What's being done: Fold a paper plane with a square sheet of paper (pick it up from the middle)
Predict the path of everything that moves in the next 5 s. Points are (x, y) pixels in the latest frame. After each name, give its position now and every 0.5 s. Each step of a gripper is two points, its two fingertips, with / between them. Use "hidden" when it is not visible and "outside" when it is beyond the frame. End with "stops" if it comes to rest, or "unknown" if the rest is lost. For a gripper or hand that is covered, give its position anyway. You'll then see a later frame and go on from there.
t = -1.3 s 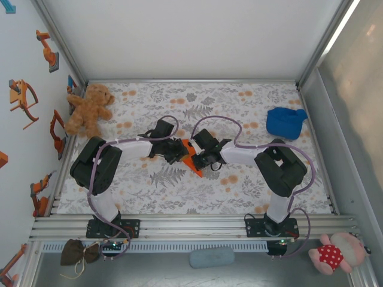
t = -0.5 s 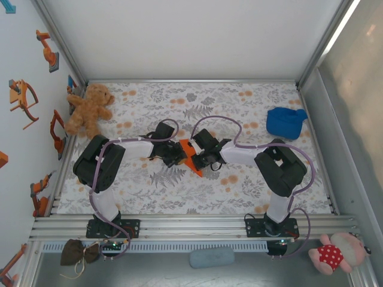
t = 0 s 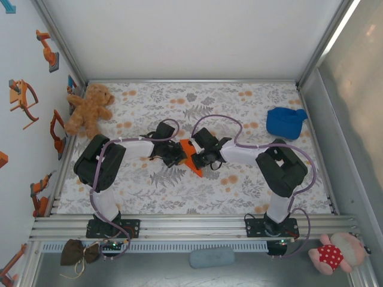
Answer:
robot's left gripper: (186, 161)/(187, 160) (186, 161)/(186, 160) (186, 161)/(187, 160) (186, 161)/(187, 160) (186, 161)/(186, 161) (186, 161)/(187, 161) (187, 161)/(187, 160) (187, 161)/(188, 160) (186, 157)/(186, 157) (194, 163)/(195, 163) (194, 164)/(194, 163)
robot's right gripper: (195, 162)/(196, 161) (195, 156)/(197, 156) (191, 167)/(191, 167) (191, 167)/(191, 167) (191, 168)/(191, 168) (196, 173)/(196, 173) (203, 180)/(203, 180) (197, 172)/(197, 172) stops

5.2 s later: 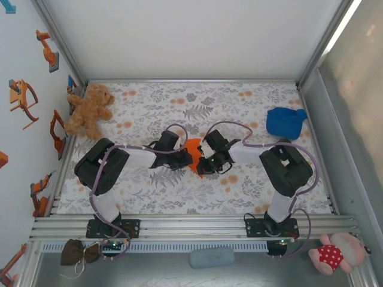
robot's left gripper: (192, 162)/(193, 162) (181, 155)/(182, 155) (177, 148)/(180, 146) (179, 160)/(184, 156) (181, 160)/(186, 156) (183, 160)/(187, 156) (186, 157)/(189, 154) (188, 155)/(188, 154) stops
robot's right gripper: (198, 174)/(198, 174) (198, 173)/(198, 173) (194, 163)/(196, 163) (196, 160)/(199, 160) (197, 161)/(200, 161) (197, 160)/(200, 160) (197, 159)/(200, 160) (197, 158)/(201, 159) (204, 152)/(212, 151) (195, 163)/(202, 159) (192, 165)/(198, 161)

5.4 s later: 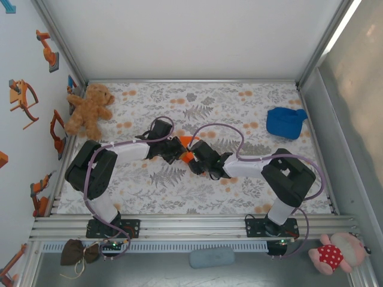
orange folded paper: (192, 152) (190, 153) (186, 155) (180, 157) stops
robot's left gripper: (186, 154)/(186, 153) (185, 154)/(186, 153) (168, 146)/(172, 141) (163, 161)/(167, 156) (169, 161)/(170, 160) (172, 161)/(173, 160) (173, 160)/(174, 159) (173, 160)/(174, 159) (172, 160)/(173, 159) (165, 156)/(167, 155) (161, 159)/(163, 157)
robot's right gripper: (192, 163)/(197, 160) (193, 163)/(196, 161) (194, 164)/(194, 164) (186, 167)/(186, 167) (184, 165)/(184, 165) (184, 165)/(187, 162) (181, 164)/(185, 159) (181, 166)/(186, 160) (183, 164)/(184, 163) (184, 166)/(184, 165) (181, 167)/(181, 167)

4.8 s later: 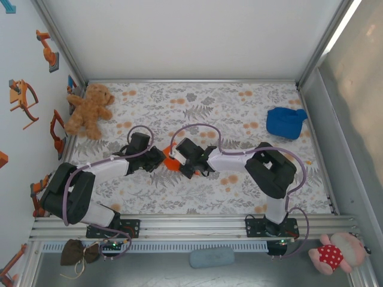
robot's left gripper: (164, 159)/(165, 158) (160, 159)/(162, 157) (166, 161)/(170, 158) (167, 160)/(173, 156) (169, 158)/(175, 153) stops
robot's right gripper: (183, 167)/(183, 167) (181, 167)/(182, 167) (179, 159)/(179, 159) (178, 162)/(178, 162) (178, 162)/(178, 162) (178, 162)/(179, 162) (182, 158)/(186, 157) (182, 163)/(187, 161) (181, 166)/(184, 164) stops

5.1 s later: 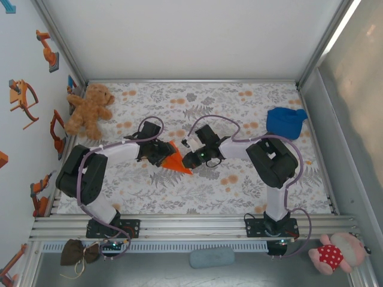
robot's left gripper: (167, 160)/(174, 154) (169, 158)/(173, 154) (176, 153)/(178, 152) stops
robot's right gripper: (182, 165)/(182, 165) (180, 166)/(180, 166) (181, 165)/(181, 165) (181, 165)/(181, 165) (182, 165)/(182, 165) (182, 161)/(185, 161) (185, 161)/(193, 160) (183, 165)/(190, 163) stops

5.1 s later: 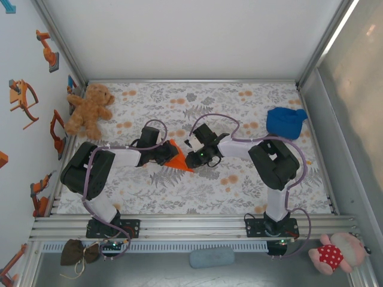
robot's right gripper: (187, 166)/(189, 165) (187, 166)/(189, 165) (187, 166)/(189, 165) (187, 165)/(189, 164) (184, 160)/(185, 160) (180, 162)/(181, 162) (183, 165)/(183, 165) (188, 170)/(188, 170) (195, 171)/(195, 171) (188, 166)/(188, 166) (188, 167)/(188, 167)

